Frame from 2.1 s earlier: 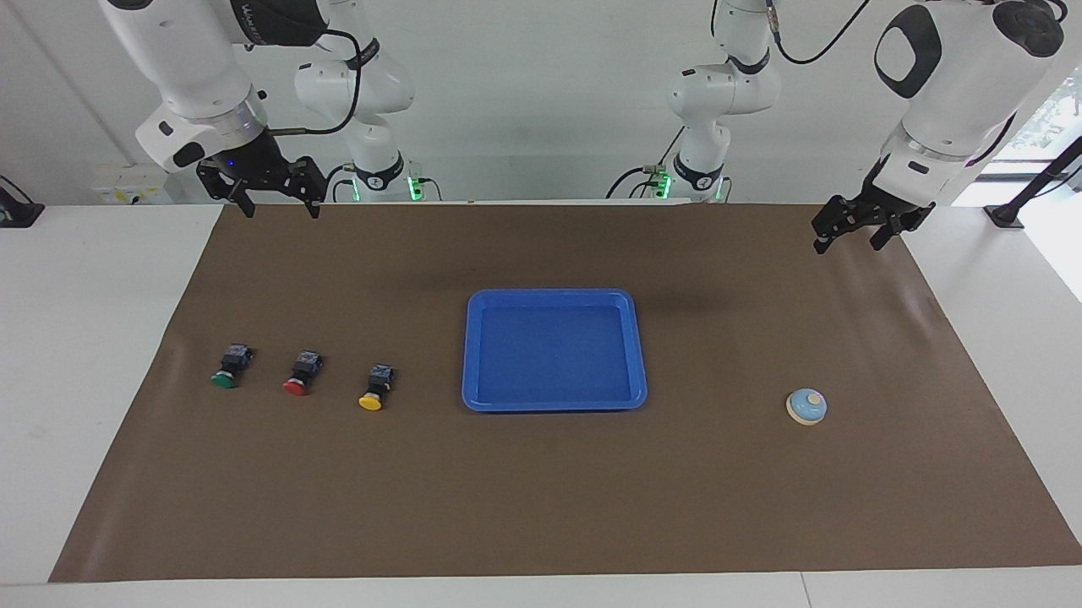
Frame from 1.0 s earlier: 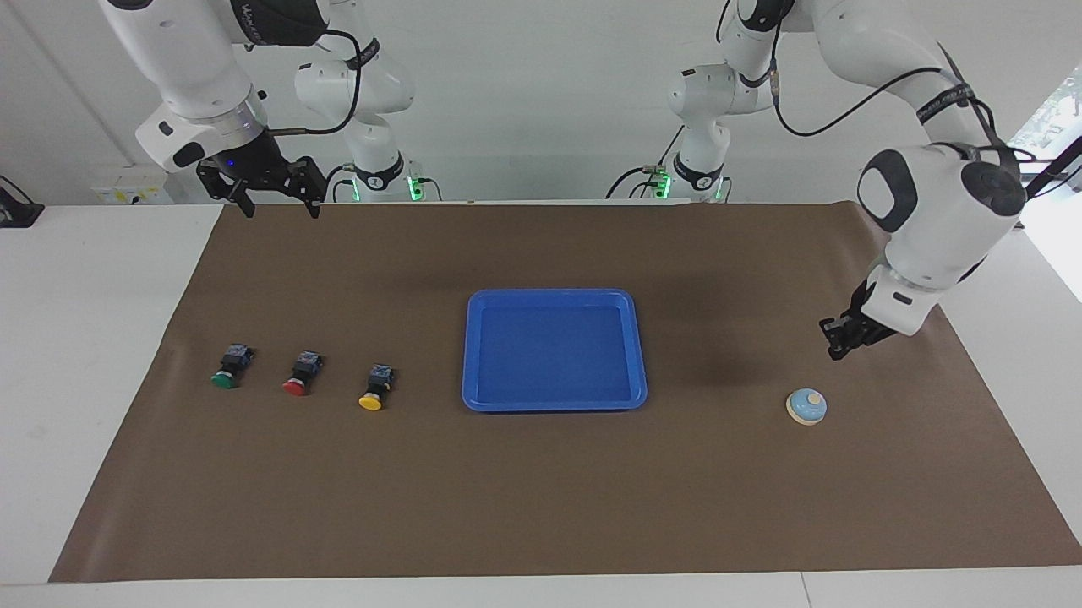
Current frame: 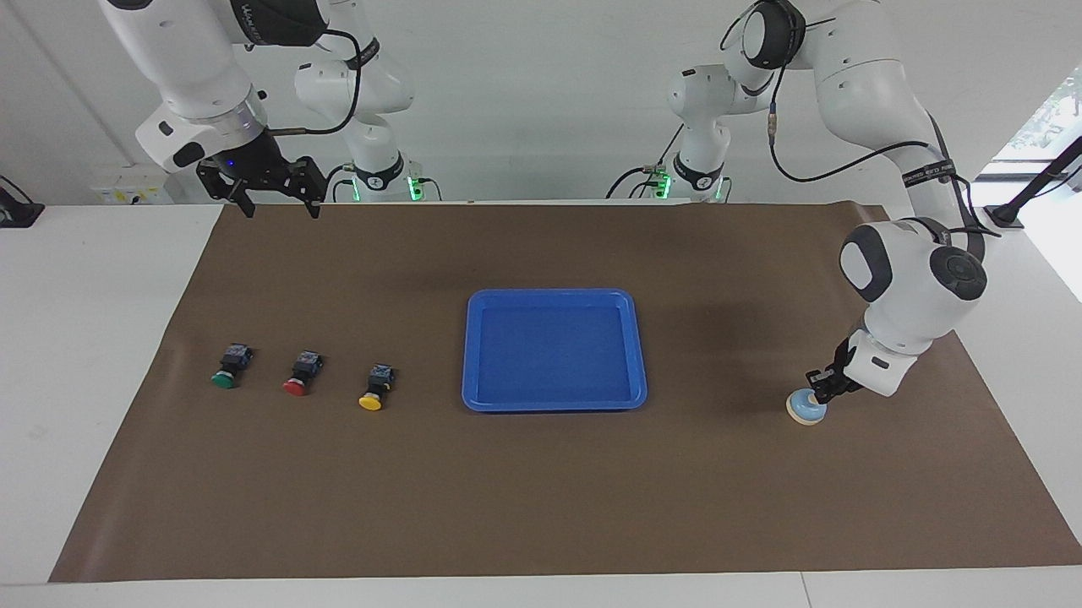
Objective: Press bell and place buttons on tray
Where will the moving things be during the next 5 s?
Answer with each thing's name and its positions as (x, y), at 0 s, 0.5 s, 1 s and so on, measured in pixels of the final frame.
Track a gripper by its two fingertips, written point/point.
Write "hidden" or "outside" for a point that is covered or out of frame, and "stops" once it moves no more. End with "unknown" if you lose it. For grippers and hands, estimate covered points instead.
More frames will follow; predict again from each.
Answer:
robot's left gripper: (827, 398)/(828, 398) (825, 400)/(826, 400) (828, 397)/(828, 397) (857, 326)/(865, 324) (849, 260)/(897, 252) (847, 247)/(897, 239) (841, 244)/(892, 237) (837, 239)/(890, 235) stops
robot's right gripper: (253, 211)/(313, 212) (253, 211)/(313, 212) (253, 211)/(313, 212) (253, 211)/(313, 212) (253, 211)/(313, 212) (253, 211)/(313, 212) (253, 211)/(313, 212) (250, 211)/(310, 212) (249, 220)/(310, 221) (286, 268)/(343, 272) (339, 339)/(388, 344)

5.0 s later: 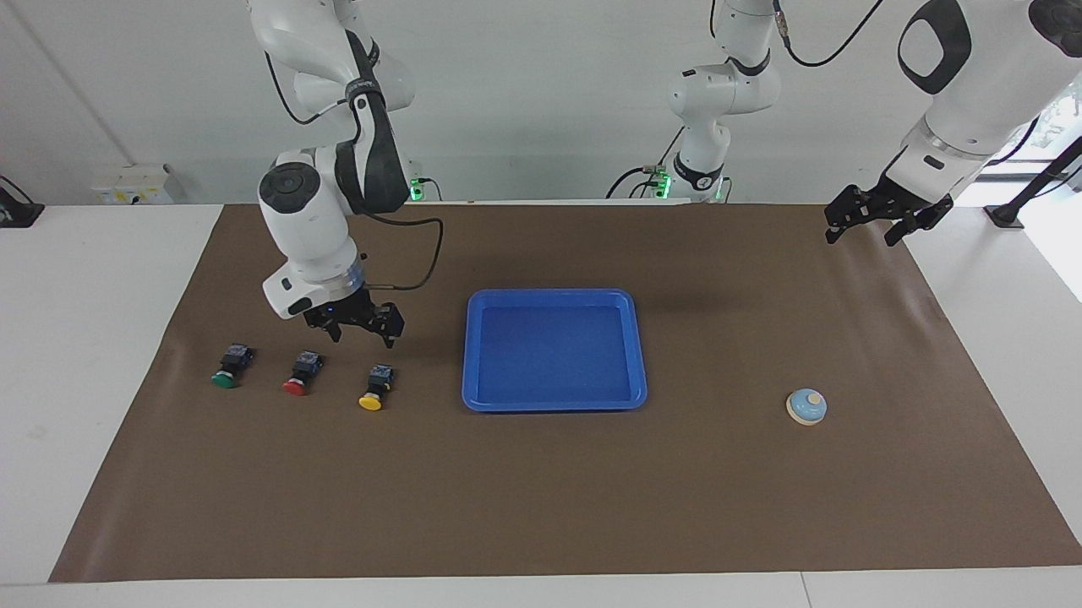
yellow push button: (375, 387) (375, 387) (375, 387) (378, 388) (383, 378) (440, 347) (502, 333) (503, 343) stops
robot's right gripper: (338, 337)/(388, 343) (357, 369)/(403, 376) (357, 382)/(401, 389) (372, 386)/(392, 390) (374, 377)/(396, 381) (435, 340)/(458, 343) (499, 330)/(520, 333) (496, 343)/(516, 345) (489, 340)/(521, 345) (444, 325)/(490, 336) (305, 343)/(355, 351)

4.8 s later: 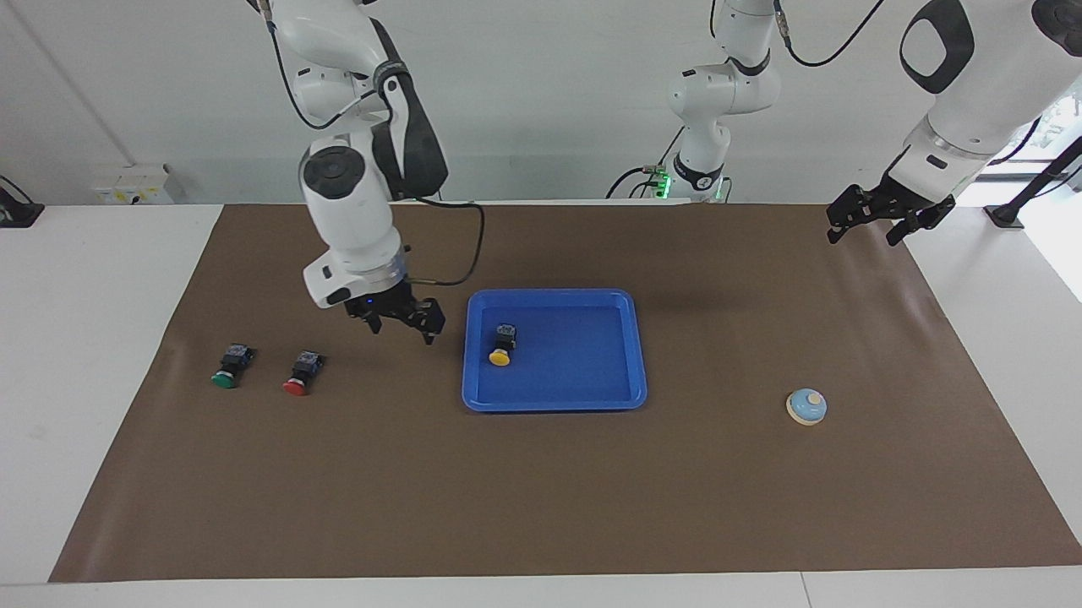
red push button: (301, 373) (301, 373) (301, 373) (303, 373) (312, 371) (334, 360) (416, 340) (515, 333) (556, 335) stops
robot's right gripper: (380, 330)/(429, 340) (257, 353)/(307, 361) (275, 377)/(320, 388) (289, 375)/(328, 384) (304, 374)/(322, 378) (312, 363)/(332, 367) (416, 335)/(438, 339) (532, 315)/(552, 319) (544, 342)/(563, 345) (542, 342)/(560, 345) (518, 330)/(562, 341)

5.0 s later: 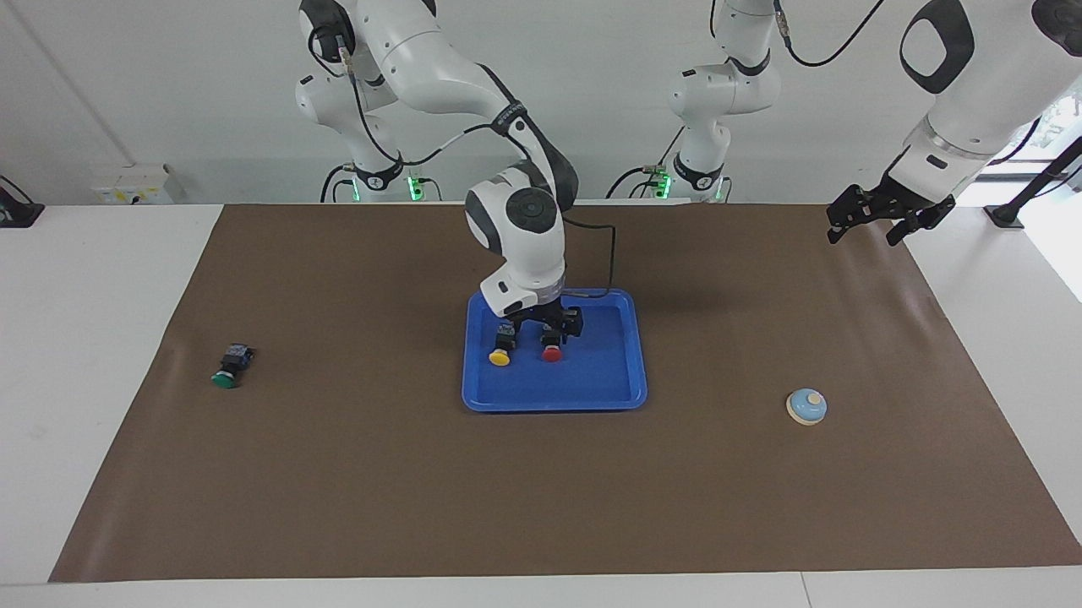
green push button: (232, 367) (232, 367) (232, 367) (232, 367) (232, 367) (232, 367) (235, 366) (275, 361) (424, 330) (528, 323) (581, 327)
robot's right gripper: (520, 330)/(563, 341) (379, 334)/(428, 347) (222, 345)/(271, 356) (208, 359)/(253, 368) (205, 359)/(249, 367) (217, 356)/(256, 362) (229, 360)/(248, 362) (265, 354)/(287, 356) (424, 323)/(446, 326) (534, 300)/(554, 304) (574, 322)/(593, 324)

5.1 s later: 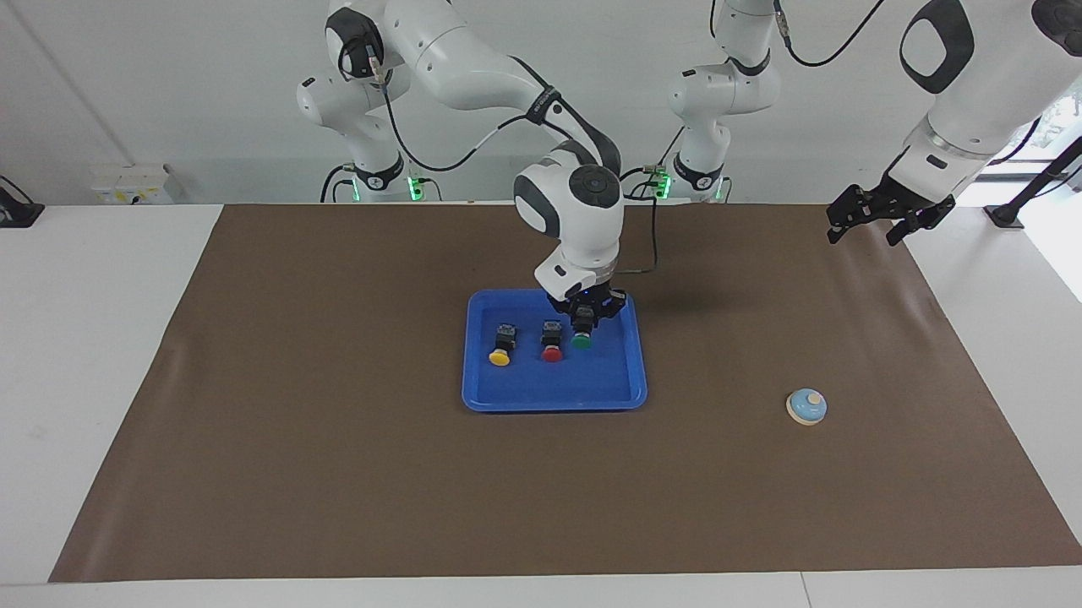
robot's left gripper: (838, 236)/(893, 237) (838, 236)/(893, 237) (838, 236)/(893, 237) (838, 236)/(893, 237) (838, 236)/(893, 237) (835, 238)/(890, 238) (841, 240)/(895, 237) (865, 269)/(891, 267) (858, 359)/(859, 359) (840, 390)/(840, 390) (824, 395)/(825, 395)
robot's right gripper: (575, 322)/(594, 325) (576, 329)/(595, 329) (572, 329)/(598, 329) (559, 303)/(606, 307) (462, 288)/(516, 295) (325, 285)/(385, 283) (267, 237)/(330, 235) (265, 224)/(325, 223) stops

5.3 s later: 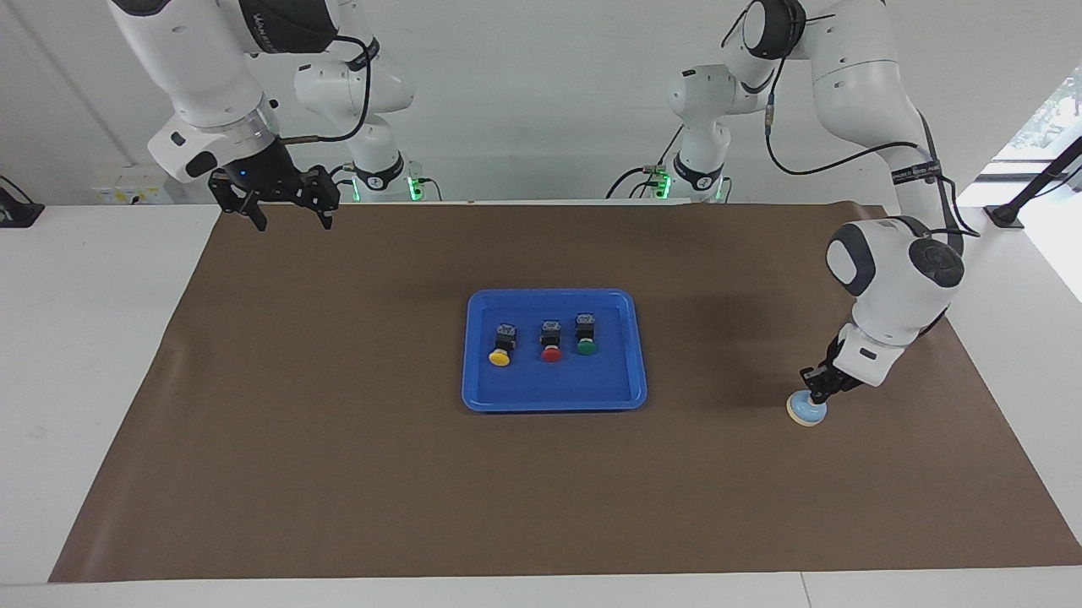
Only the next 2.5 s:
robot's left gripper: (823, 398)/(823, 398) (833, 384)/(833, 384) (861, 281)/(883, 278) (849, 233)/(901, 226) (852, 247)/(905, 240) (843, 248)/(896, 242)

